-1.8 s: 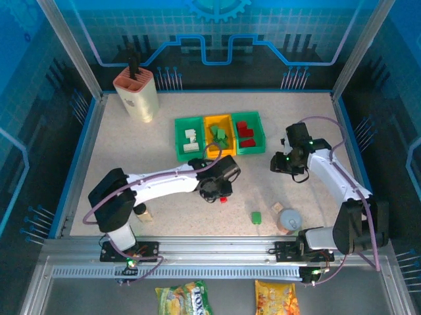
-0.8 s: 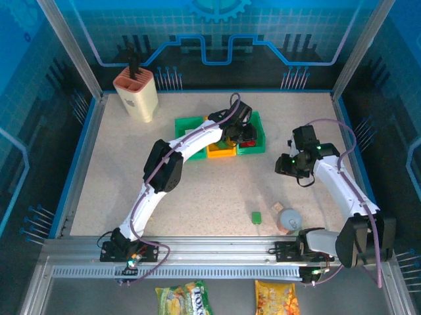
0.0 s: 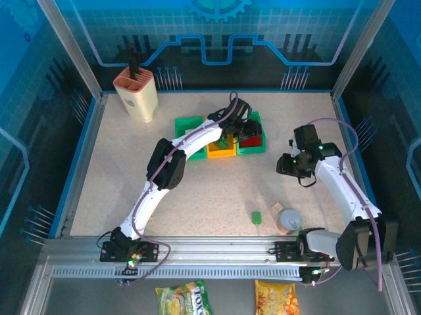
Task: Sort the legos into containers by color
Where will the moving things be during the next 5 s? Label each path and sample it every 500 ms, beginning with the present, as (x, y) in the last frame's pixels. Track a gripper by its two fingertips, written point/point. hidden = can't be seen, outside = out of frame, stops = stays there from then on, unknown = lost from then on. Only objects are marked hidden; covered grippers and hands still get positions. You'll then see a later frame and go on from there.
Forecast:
white lego brick: (278, 208) (278, 208) (278, 208) (278, 208) (278, 208) (272, 209) (267, 210) (262, 207) (259, 201) (234, 180) hidden
robot's left gripper: (251, 134)/(259, 132) (249, 131)/(257, 129) (233, 143)/(242, 142) (194, 146)/(203, 145) (172, 150)/(182, 150) (167, 157)/(177, 157) (165, 156)/(175, 155) (163, 156)/(173, 155) (163, 155)/(173, 155) (156, 152)/(165, 150) (155, 151)/(165, 150)
robot's right gripper: (280, 169)/(289, 172) (280, 170)/(289, 172) (273, 180)/(283, 181) (273, 192)/(287, 196) (269, 199)/(284, 203) (251, 202)/(265, 203) (257, 204)/(272, 206) (259, 209)/(269, 211) (257, 203)/(265, 204) (232, 179)/(239, 179) (200, 161)/(206, 160)

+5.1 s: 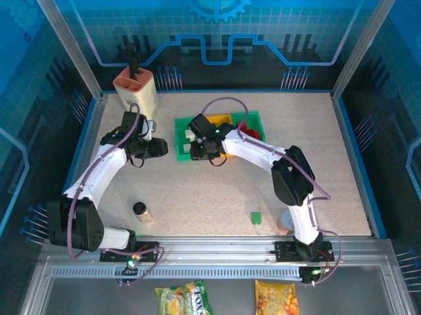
green lego brick: (256, 218) (256, 218) (256, 218) (256, 218) (256, 218) (256, 218) (256, 218) (256, 218) (256, 218) (256, 218) (252, 206)
robot's right gripper: (195, 157)/(202, 156) (180, 135)/(187, 135) (183, 132)/(189, 132) (178, 129)/(188, 129) (182, 129)/(191, 129) (203, 144)/(213, 143) (237, 179)/(248, 178) (254, 203)/(267, 203) (253, 213)/(267, 213) (252, 218)/(264, 218) (254, 218)/(262, 218)

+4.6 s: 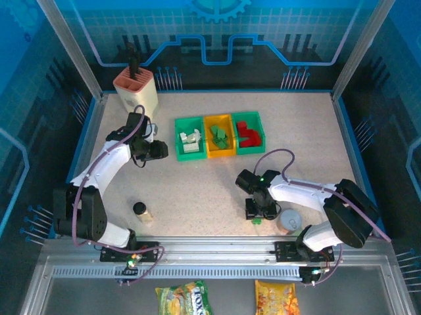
green lego brick: (257, 219) (251, 203) (246, 188) (237, 169) (223, 144) (218, 138) (212, 138) stops
robot's left gripper: (155, 155)/(165, 153) (155, 155)/(165, 153) (155, 155)/(165, 153) (155, 155)/(165, 153) (155, 155)/(165, 153) (154, 155)/(164, 153) (154, 156)/(164, 154) (145, 153)/(163, 146) (124, 151)/(147, 144) (136, 151)/(158, 150) (139, 146)/(161, 146)
robot's right gripper: (252, 218)/(263, 218) (254, 218)/(262, 218) (249, 204)/(257, 204) (233, 168)/(241, 168) (219, 145)/(225, 145) (212, 139)/(219, 139) (210, 133)/(220, 133) (236, 125)/(254, 125) (280, 144)/(303, 146) (276, 149)/(298, 149) (271, 149)/(293, 146)

